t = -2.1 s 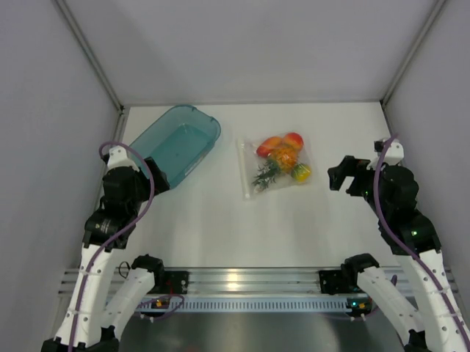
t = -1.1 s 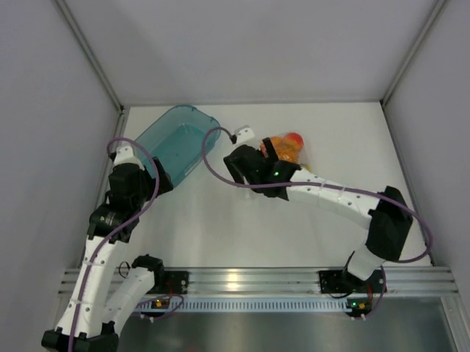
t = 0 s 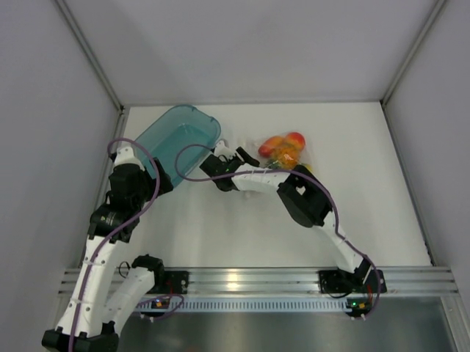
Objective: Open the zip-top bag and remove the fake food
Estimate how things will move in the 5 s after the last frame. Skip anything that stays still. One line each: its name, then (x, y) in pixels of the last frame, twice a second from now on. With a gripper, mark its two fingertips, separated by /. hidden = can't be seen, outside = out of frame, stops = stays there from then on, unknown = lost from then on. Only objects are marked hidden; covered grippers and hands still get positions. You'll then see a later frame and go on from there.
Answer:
clear polka-dot zip-top bag: (277, 164) (278, 164) (269, 165) (265, 179) (269, 199) (268, 206) (265, 205) (262, 196) (265, 198) (264, 200) (264, 203)
toy pineapple: (279, 163) (281, 164) (272, 165) (270, 182) (277, 202) (274, 210) (272, 209) (270, 197) (273, 199) (271, 202) (270, 206)
red-orange toy mango: (271, 146) (270, 147) (259, 150) (245, 170) (250, 192) (249, 203) (245, 201) (240, 195) (238, 195) (237, 196) (240, 198)
round red toy peach: (295, 141) (295, 140) (278, 148) (261, 176) (260, 203) (256, 215) (251, 215) (249, 202) (248, 204) (248, 207) (251, 211)
yellow-green toy citrus: (304, 172) (306, 170) (290, 174) (287, 194) (287, 218) (286, 228) (284, 227) (281, 210) (286, 215) (288, 220) (289, 225)
robot's left gripper: (141, 187)/(167, 177) (142, 187)/(168, 177) (153, 183)/(178, 177) (208, 153)/(224, 159) (246, 155)/(252, 174) (265, 172)/(265, 192) (267, 187)/(267, 187) (260, 179)/(260, 180) stops
robot's right gripper: (247, 171)/(258, 163) (255, 169)/(255, 169) (252, 164)/(252, 164) (260, 172)/(261, 172) (272, 186)/(272, 185) (270, 192)/(270, 191) (268, 188)/(269, 186) (283, 191)/(303, 168) (296, 198)/(309, 177) (296, 192)/(302, 184) (299, 184)/(299, 184)

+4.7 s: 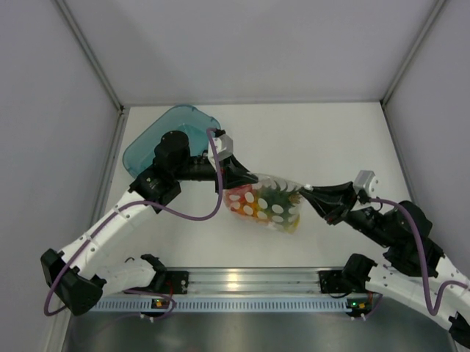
clear polka-dot zip-top bag: (264, 201) (264, 204) (268, 208) (269, 209) (268, 208) (270, 209) (283, 202) (288, 203) (286, 209) (283, 210) (283, 207)
toy pineapple: (270, 203) (270, 208) (273, 212) (275, 213) (275, 213) (278, 214) (290, 208) (294, 209) (291, 213) stops
red-orange toy mango: (237, 197) (242, 199) (249, 202) (250, 204) (248, 205) (251, 203) (264, 197) (269, 199) (266, 205) (262, 206) (261, 206)
round red toy peach: (248, 208) (253, 214) (259, 219) (262, 221) (262, 221) (264, 222) (273, 217) (278, 218) (278, 223) stops
yellow-green toy citrus: (289, 222) (289, 227) (293, 230) (295, 231) (295, 231) (299, 231) (311, 226) (317, 227) (316, 229) (315, 227) (314, 226)
robot's left gripper: (258, 179)/(258, 179) (262, 175)/(262, 181) (274, 168)/(272, 183) (285, 185)/(282, 195) (286, 185)/(284, 194) (284, 188)/(284, 189) (248, 166)/(248, 166) (235, 169)/(236, 170) (258, 170)/(259, 179) (265, 177)/(265, 183) (262, 172)/(263, 179)
robot's right gripper: (300, 188)/(301, 186) (290, 185)/(291, 185) (282, 193)/(282, 192) (280, 194)/(280, 194) (280, 195)/(280, 194) (284, 193)/(285, 193) (306, 182)/(307, 182) (309, 179)/(310, 179) (295, 189)/(295, 188) (293, 189)/(293, 188) (291, 186)/(292, 186)

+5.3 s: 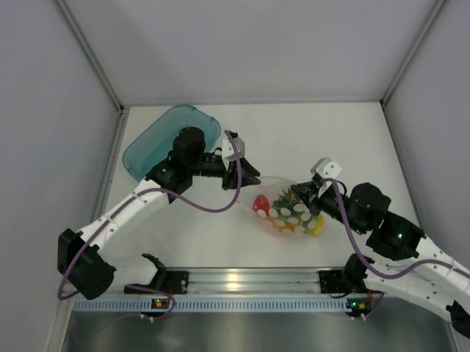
clear polka-dot zip-top bag: (282, 205) (280, 205) (276, 200) (272, 190) (267, 189) (267, 190) (267, 190) (267, 190) (267, 190) (268, 192) (272, 196)
toy pineapple: (287, 210) (286, 210) (284, 204) (282, 190) (274, 183) (275, 183) (275, 183) (275, 183) (275, 185) (277, 188) (279, 195)
red-orange toy mango: (261, 205) (260, 204) (259, 202) (258, 200) (255, 199) (256, 198) (256, 198) (256, 198) (256, 198) (257, 200) (260, 206)
round red toy peach: (278, 224) (277, 225) (275, 223) (277, 218) (281, 213) (282, 213) (282, 213) (282, 213) (282, 213) (286, 216) (291, 222)
yellow-green toy citrus: (314, 224) (313, 225) (311, 217) (308, 195) (301, 183) (302, 185) (302, 185) (302, 185) (303, 185) (303, 188) (302, 194)
robot's left gripper: (260, 174)/(260, 181) (260, 180)/(261, 185) (260, 177)/(260, 177) (250, 156)/(250, 156) (254, 160)/(254, 160) (220, 156)/(233, 156) (182, 168)/(200, 165) (177, 173)/(196, 172) (179, 175)/(198, 174) (184, 177)/(202, 176) (207, 178)/(221, 178)
robot's right gripper: (291, 185)/(292, 185) (290, 186)/(291, 186) (283, 176)/(286, 173) (268, 144)/(283, 142) (285, 155)/(288, 155) (267, 167)/(283, 166) (232, 162)/(255, 161) (236, 168)/(254, 166) (247, 172)/(252, 171) (252, 174)/(253, 174) (259, 167)/(259, 167)

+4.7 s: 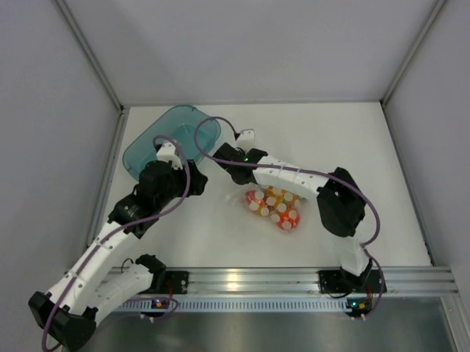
clear polka-dot zip-top bag: (269, 194) (274, 198) (276, 200) (272, 201) (268, 207) (265, 208) (262, 206) (263, 202) (262, 198) (263, 197) (268, 192)
toy pineapple: (278, 190) (280, 197) (280, 202) (277, 202) (272, 203) (270, 202) (267, 198) (264, 192) (259, 185) (257, 176) (254, 165)
red-orange toy mango: (258, 202) (262, 209) (263, 214) (260, 216) (256, 219) (253, 218) (251, 218) (260, 217) (263, 212) (265, 210) (269, 206)
round red toy peach: (288, 219) (293, 223) (295, 226) (289, 227) (283, 235) (279, 237) (274, 235) (275, 230) (269, 226) (268, 225) (277, 221)
yellow-green toy citrus: (303, 189) (302, 197) (300, 201) (295, 201) (290, 202) (286, 202) (281, 200) (280, 197) (279, 195) (278, 194) (280, 190)
robot's left gripper: (188, 178)/(206, 178) (219, 178)/(231, 177) (248, 183)/(256, 183) (249, 182)/(260, 181) (258, 181)/(260, 181) (261, 178)/(261, 178) (255, 170)/(255, 170) (256, 165)/(256, 165) (246, 165)/(247, 165) (249, 153)/(249, 153) (248, 147)/(248, 147)
robot's right gripper: (254, 172)/(254, 172) (260, 172)/(261, 172) (261, 174)/(262, 174) (257, 178)/(257, 178) (254, 182)/(254, 182) (263, 178)/(263, 178) (257, 177)/(258, 176) (261, 176)/(262, 176) (275, 169)/(276, 169) (267, 171)/(267, 171) (266, 162)/(266, 162)

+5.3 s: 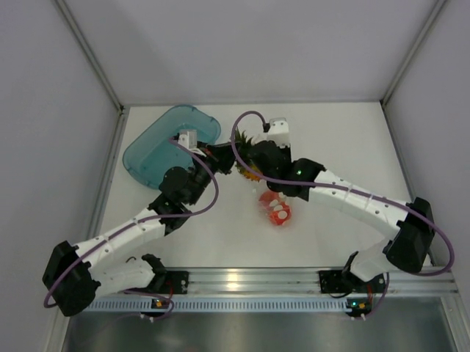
clear polka-dot zip-top bag: (273, 186) (277, 186) (280, 186) (283, 186) (282, 186) (281, 186) (280, 185) (279, 184) (281, 185) (279, 190) (273, 193)
toy pineapple: (248, 159) (225, 149) (201, 140) (182, 135) (173, 134) (164, 135) (158, 149) (156, 156) stops
round red toy peach: (279, 213) (280, 215) (282, 217) (283, 218) (284, 219) (286, 220) (289, 218) (289, 218) (288, 215) (288, 215) (291, 215)
robot's left gripper: (239, 141)/(239, 141) (216, 129)/(216, 129) (173, 117)/(173, 117) (163, 121)/(163, 121) (146, 128)/(161, 110) (134, 120)/(149, 102) (176, 128)/(191, 117) (250, 143)/(253, 142) (275, 166)/(275, 166) (266, 182)/(266, 182) (248, 193)/(248, 193)
robot's right gripper: (277, 157)/(277, 157) (281, 166)/(282, 166) (292, 164)/(292, 164) (291, 165)/(291, 165) (287, 168)/(287, 168) (282, 165)/(282, 165) (278, 165)/(278, 165) (273, 166)/(273, 166) (278, 163)/(278, 163) (281, 161)/(281, 161) (268, 171)/(268, 171)

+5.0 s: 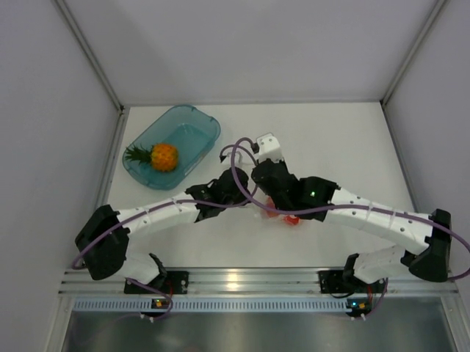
clear polka-dot zip-top bag: (273, 193) (270, 201) (273, 201) (278, 199) (279, 199) (280, 198) (283, 197) (283, 198) (286, 202) (289, 204) (290, 204)
red-orange toy mango: (273, 207) (275, 210) (277, 210) (280, 211) (283, 210) (280, 206) (283, 207) (283, 214) (285, 220) stops
round red toy peach: (292, 215) (291, 218) (292, 217) (296, 216) (299, 216) (297, 208) (298, 217) (292, 225) (294, 231) stops
yellow-green toy citrus: (275, 186) (274, 188) (274, 188) (275, 186) (280, 186) (276, 181) (287, 189) (295, 196) (302, 203) (306, 210) (305, 213)
robot's left gripper: (248, 194)/(248, 194) (254, 197)/(254, 197) (270, 205)/(270, 205) (282, 217)/(282, 217) (284, 225)/(284, 225) (282, 223)/(282, 223) (283, 206)/(283, 206) (288, 201)/(289, 201) (284, 205)/(293, 210) (282, 212)/(292, 219) (280, 215)/(291, 223)
robot's right gripper: (269, 170)/(269, 170) (262, 181)/(262, 180) (262, 175)/(263, 175) (276, 171)/(276, 171) (274, 170)/(275, 170) (275, 171)/(275, 171) (276, 181)/(276, 181) (282, 182)/(283, 182) (286, 182)/(286, 182) (292, 186)/(292, 186) (295, 181)/(296, 181)

